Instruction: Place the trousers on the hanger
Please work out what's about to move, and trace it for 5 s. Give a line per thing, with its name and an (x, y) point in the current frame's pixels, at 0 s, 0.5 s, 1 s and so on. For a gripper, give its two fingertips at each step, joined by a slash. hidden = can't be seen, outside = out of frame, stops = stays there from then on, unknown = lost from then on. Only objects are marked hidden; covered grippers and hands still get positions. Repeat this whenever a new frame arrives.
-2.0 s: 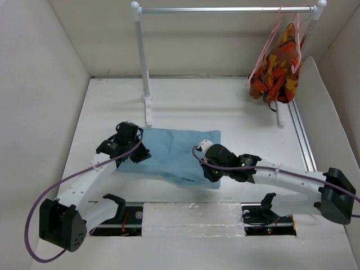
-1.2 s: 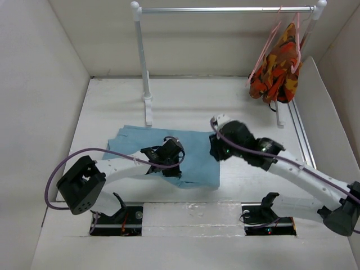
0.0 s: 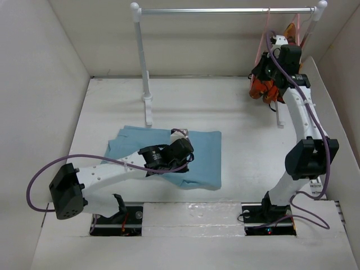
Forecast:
light blue trousers: (168, 156) (168, 156) (168, 156) (168, 156) (168, 156) (168, 156) (168, 156) (168, 156) (168, 156) (174, 156) (186, 155)
thin pink hanger: (261, 49) (260, 44) (247, 74) (246, 102) (243, 111) (227, 134) (219, 153) (220, 159) (221, 159) (220, 159) (218, 157)
robot's left gripper: (185, 167)/(187, 167) (195, 132)/(203, 132) (227, 87)/(237, 86) (233, 100)/(243, 100) (237, 105)/(243, 105) (230, 124)/(231, 124) (223, 148)/(224, 148) (222, 156)/(223, 156) (221, 156)/(222, 156) (220, 155)/(221, 155) (219, 155)/(220, 154)
robot's right gripper: (253, 71)/(253, 71) (262, 62)/(262, 62) (254, 99)/(254, 99) (250, 122)/(250, 122) (245, 131)/(245, 131) (243, 145)/(256, 139) (238, 155)/(238, 155) (222, 155)/(223, 154) (219, 158)/(222, 157) (215, 158)/(219, 157) (222, 153)/(222, 153)

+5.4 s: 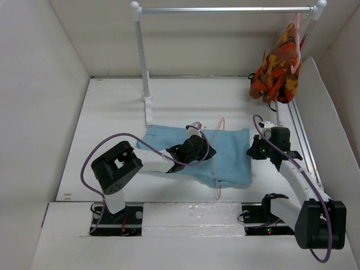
light blue trousers: (197, 155) (199, 155) (202, 151) (205, 151) (206, 151) (206, 149) (205, 147) (202, 145) (191, 136) (195, 124) (207, 96)
thin pink hanger: (216, 156) (214, 156) (203, 155) (198, 156) (198, 154) (204, 147) (206, 140) (205, 135) (197, 122) (199, 105) (217, 69)
robot's left gripper: (214, 152)/(215, 151) (211, 151)/(213, 151) (197, 148)/(199, 148) (189, 149)/(190, 149) (196, 144)/(197, 144) (204, 139)/(206, 139) (209, 128)/(210, 128) (208, 125)/(209, 125) (201, 117)/(203, 117) (177, 85)/(199, 78) (144, 95)/(162, 87)
robot's right gripper: (248, 152)/(248, 152) (243, 163)/(246, 162) (248, 155)/(248, 155) (252, 153)/(252, 153) (251, 154)/(251, 154) (246, 147)/(256, 146) (218, 151)/(224, 143) (198, 152)/(203, 147) (196, 143)/(196, 143) (196, 117)/(196, 117) (220, 80)/(220, 80)

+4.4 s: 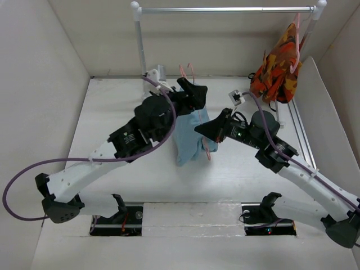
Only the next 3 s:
light blue trousers: (193, 128) (202, 100) (248, 76) (249, 77) (252, 81) (249, 77) (248, 76)
thin pink hanger: (197, 110) (212, 74) (257, 49) (267, 50) (267, 54) (264, 53) (263, 52)
robot's left gripper: (187, 92)/(206, 87) (145, 88)/(162, 79) (150, 131)/(169, 125) (154, 142)/(173, 135) (161, 143)/(182, 137) (174, 127)/(197, 122) (165, 156)/(186, 154)
robot's right gripper: (195, 125)/(195, 125) (211, 87)/(211, 87) (253, 54)/(253, 54) (263, 54)/(263, 54) (267, 51)/(279, 57) (280, 68)/(301, 68) (244, 153)/(260, 146)

